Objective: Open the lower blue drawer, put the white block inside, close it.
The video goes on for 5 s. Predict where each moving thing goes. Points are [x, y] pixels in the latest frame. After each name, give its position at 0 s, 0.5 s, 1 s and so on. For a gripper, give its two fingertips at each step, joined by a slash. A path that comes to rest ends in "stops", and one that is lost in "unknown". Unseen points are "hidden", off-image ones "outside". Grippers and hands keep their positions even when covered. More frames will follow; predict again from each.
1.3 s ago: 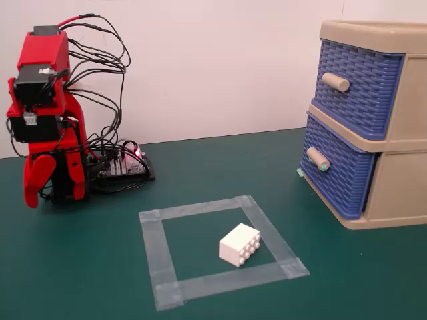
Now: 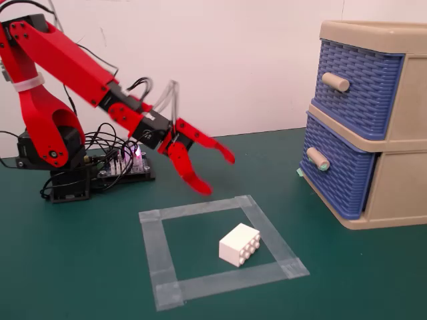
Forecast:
white block: [240, 245] [240, 245] [240, 245] [240, 245] [240, 245] [240, 245] [240, 245] [240, 245] [249, 204] [261, 154] [291, 117]
blue drawer with green-tipped handle: [360, 163] [360, 163] [360, 163] [342, 165] [326, 166] [324, 166] stops
red gripper: [234, 162]/[211, 193] [294, 150]/[291, 189] [326, 141]/[326, 175] [304, 149]/[300, 175] [277, 151]/[267, 171] [232, 129]/[203, 150] [224, 170]/[180, 174] [249, 247]/[206, 233] [265, 213]/[225, 206] [280, 156]/[244, 159] [310, 113]/[280, 127]

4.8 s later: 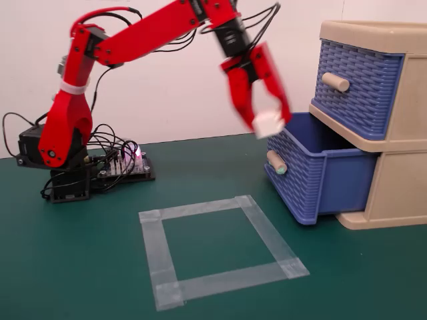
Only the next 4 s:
white block: [268, 124] [314, 110] hidden hidden hidden hidden hidden hidden hidden
blue drawer with green-tipped handle: [323, 167] [323, 167] [323, 167] [325, 166] [345, 165] [364, 163] stops
red gripper: [288, 121]/[256, 131] [331, 104]/[303, 123] [318, 108]/[285, 126] [274, 145]/[235, 148] [304, 153]/[267, 163] [260, 151]/[221, 157] [136, 163]/[91, 157] [85, 194]/[39, 199] [82, 193]/[36, 198]

